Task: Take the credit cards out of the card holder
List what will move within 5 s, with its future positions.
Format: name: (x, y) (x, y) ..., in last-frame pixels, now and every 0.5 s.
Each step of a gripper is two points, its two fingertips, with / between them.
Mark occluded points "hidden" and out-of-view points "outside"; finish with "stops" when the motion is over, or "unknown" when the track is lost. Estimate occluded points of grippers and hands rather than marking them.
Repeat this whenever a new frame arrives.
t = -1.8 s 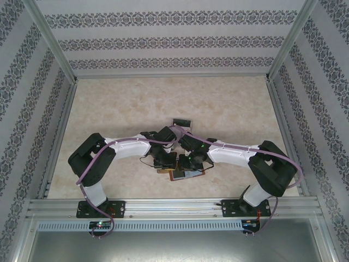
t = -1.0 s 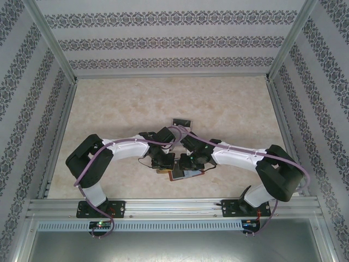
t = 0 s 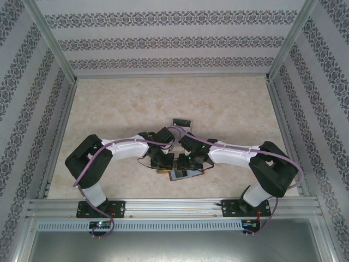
black credit card: (179, 169) (179, 169) (180, 169) (180, 169) (181, 168) (182, 167) (185, 166) (188, 165) stops
robot's right gripper: (180, 167)/(185, 168) (181, 163)/(187, 164) (182, 165)/(186, 165) (182, 166)/(186, 167) (183, 166)/(185, 166) (185, 166)/(185, 166) (191, 164)/(191, 164) (191, 162)/(192, 162) (192, 162)/(193, 162) (189, 163)/(191, 163) (189, 164)/(190, 164)

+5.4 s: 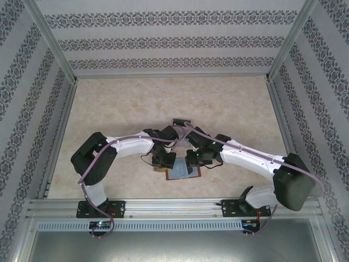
black credit card: (189, 165) (192, 159) (192, 150) (188, 134) (184, 123) stops
robot's left gripper: (170, 169)/(171, 169) (168, 165)/(170, 166) (161, 163)/(164, 164) (151, 167)/(154, 167) (147, 166)/(149, 166) (144, 165)/(147, 165) (143, 166)/(146, 165) (140, 164)/(143, 163) (124, 151)/(143, 149) (103, 135)/(123, 134) (97, 134)/(116, 133)
robot's right gripper: (191, 163)/(191, 163) (195, 157)/(195, 157) (197, 152)/(197, 151) (191, 133)/(191, 133) (185, 119)/(185, 118) (183, 118)/(184, 117) (184, 122)/(184, 121) (186, 122)/(187, 117) (196, 127)/(207, 114) (218, 131)/(235, 125) (223, 120)/(241, 118)

